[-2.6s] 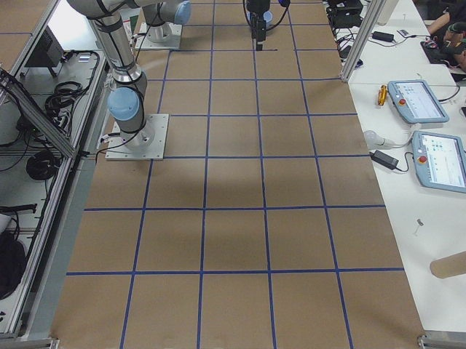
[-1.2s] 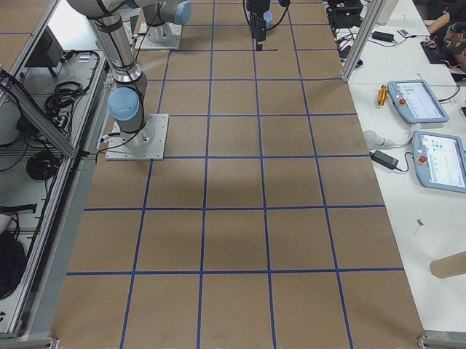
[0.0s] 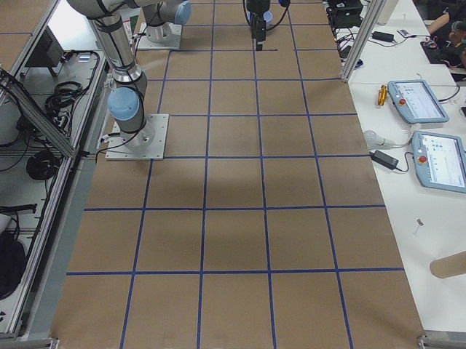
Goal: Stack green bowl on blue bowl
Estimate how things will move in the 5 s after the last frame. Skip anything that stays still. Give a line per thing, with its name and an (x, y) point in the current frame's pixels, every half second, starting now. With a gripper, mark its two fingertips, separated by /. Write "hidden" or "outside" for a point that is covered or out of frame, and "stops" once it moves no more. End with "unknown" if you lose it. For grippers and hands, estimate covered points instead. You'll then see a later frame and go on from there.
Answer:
robot's left gripper: outside outside outside outside outside (249, 4)/(248, 4) (246, 9)/(246, 9) (247, 11)/(244, 11) (253, 8)/(240, 9) outside outside

